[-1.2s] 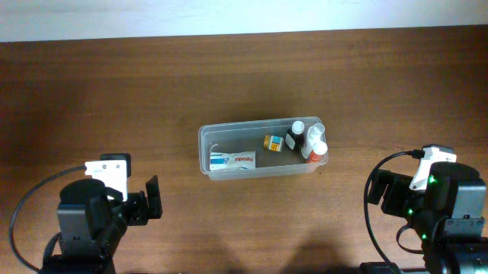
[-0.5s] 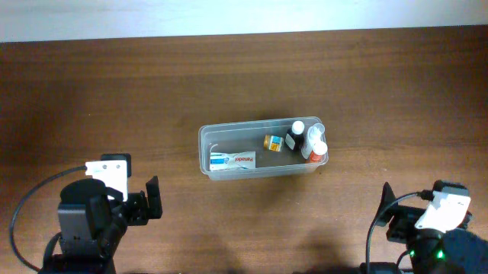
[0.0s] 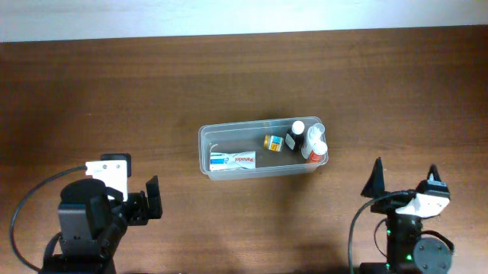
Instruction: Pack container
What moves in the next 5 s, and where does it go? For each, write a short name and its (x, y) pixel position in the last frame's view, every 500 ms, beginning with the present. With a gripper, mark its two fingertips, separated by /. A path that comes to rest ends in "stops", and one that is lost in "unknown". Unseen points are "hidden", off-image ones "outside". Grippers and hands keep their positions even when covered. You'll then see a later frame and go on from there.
robot's left gripper: (109, 182)/(156, 180) (109, 182)/(156, 180) (109, 182)/(156, 180) (109, 182)/(156, 180) (111, 192)/(157, 190) (103, 214)/(152, 213) (116, 174)/(160, 173) (129, 175)/(169, 175) stops
robot's right gripper: (380, 159)/(425, 166) (347, 166)/(388, 165) stops

